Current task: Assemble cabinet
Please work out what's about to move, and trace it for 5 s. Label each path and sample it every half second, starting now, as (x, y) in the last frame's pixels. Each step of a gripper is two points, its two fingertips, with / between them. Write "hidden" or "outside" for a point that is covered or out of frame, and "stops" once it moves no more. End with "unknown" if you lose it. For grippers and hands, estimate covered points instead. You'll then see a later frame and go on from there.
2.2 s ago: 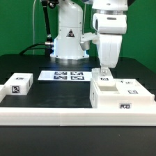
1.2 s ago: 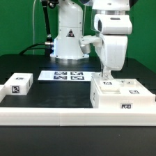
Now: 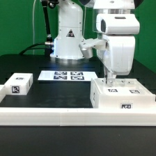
gripper: (110, 84)/(109, 83) (112, 87)/(107, 81) (114, 89)/(106, 79) (108, 75)/(107, 68) (107, 73)/(111, 67) (95, 75)/(118, 70) (97, 75)/(126, 72) (101, 77)/(130, 76) (102, 78)/(131, 77) (96, 87)/(125, 87) (96, 89)/(124, 88)

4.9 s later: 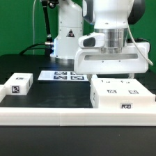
white cabinet door with handle: (110, 87) (110, 87) (110, 87) (110, 87) (108, 87) (107, 84) (106, 80) (105, 77) (105, 76) (104, 75) (107, 77)
white cabinet body: (121, 94) (121, 94) (121, 94) (121, 94) (120, 94) (119, 92) (118, 88) (116, 85) (116, 83) (115, 82) (118, 81)
gripper: (96, 89)/(124, 88) (97, 92)/(126, 91) (98, 93)/(126, 92) (99, 93)/(122, 92) (107, 93)/(114, 93) (107, 93)/(114, 92) (109, 75)/(116, 74) (109, 72)/(116, 72) (110, 62)/(117, 62) (112, 61)/(118, 61) (111, 56)/(116, 55)

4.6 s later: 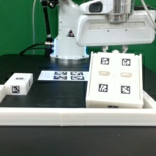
white cabinet door with handle: (104, 75) (107, 77) (109, 80) (111, 88) stops
white cabinet body: (115, 82) (119, 81) (120, 81) (122, 84) stops
gripper: (110, 63)/(116, 62) (111, 54)/(117, 54) (113, 53)/(118, 52) (116, 49)/(119, 48) (108, 49)/(127, 48) (102, 50)/(132, 48) (93, 54)/(123, 53) (88, 56)/(118, 55) (53, 61)/(83, 60) (38, 62)/(68, 61) (15, 65)/(45, 65)

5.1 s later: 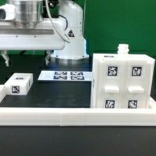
white rectangular cabinet top block: (19, 84) (19, 84) (19, 84) (19, 84) (20, 84) (23, 78) (35, 57) (56, 44) (79, 40) (103, 36) (132, 32)
gripper: (12, 66)/(42, 65) (3, 71)/(32, 70) (4, 78)/(32, 77) (5, 84)/(33, 84) (10, 85)/(29, 84) (10, 84)/(30, 83) (22, 56)/(43, 55) (52, 35)/(75, 35) (80, 37)/(106, 38) (85, 36)/(111, 37) (114, 32)/(142, 32)

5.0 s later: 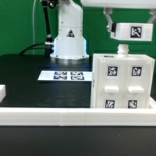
white cabinet door with handle: (111, 88) (111, 88) (111, 87) (110, 87) (110, 87) (110, 87) (110, 87) (112, 87) (116, 88) (116, 88) (118, 85)
white cabinet body: (122, 84) (122, 84) (122, 84) (121, 84) (121, 84) (121, 84) (121, 84) (124, 84) (126, 84) (127, 84) (128, 83)
white rectangular cabinet top block: (132, 32) (130, 38) (128, 42) (127, 45) (127, 46) (127, 46) (127, 46) (124, 47) (127, 47) (130, 46) (133, 46)
gripper: (114, 32)/(142, 32) (114, 38)/(141, 38) (112, 39)/(139, 40) (111, 44)/(137, 45) (111, 46)/(137, 47) (111, 46)/(137, 47) (111, 46)/(138, 47) (112, 46)/(139, 47) (116, 47)/(139, 48) (123, 47)/(134, 49) (136, 48)/(135, 51)

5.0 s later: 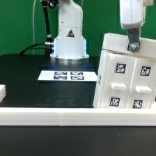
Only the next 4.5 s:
white cabinet door with handle: (118, 85) (115, 87) (112, 88) stops
white cabinet body: (128, 83) (125, 84) (123, 85) stops
white rectangular cabinet top block: (133, 46) (130, 46) (128, 47) stops
gripper: (136, 48)/(135, 51) (139, 46)/(139, 50) (143, 36)/(144, 37) (138, 34)/(146, 36) (129, 35)/outside (120, 35)/outside (117, 37)/(154, 31) (120, 38)/(142, 32) (124, 39)/(129, 34) (121, 47)/(124, 40)

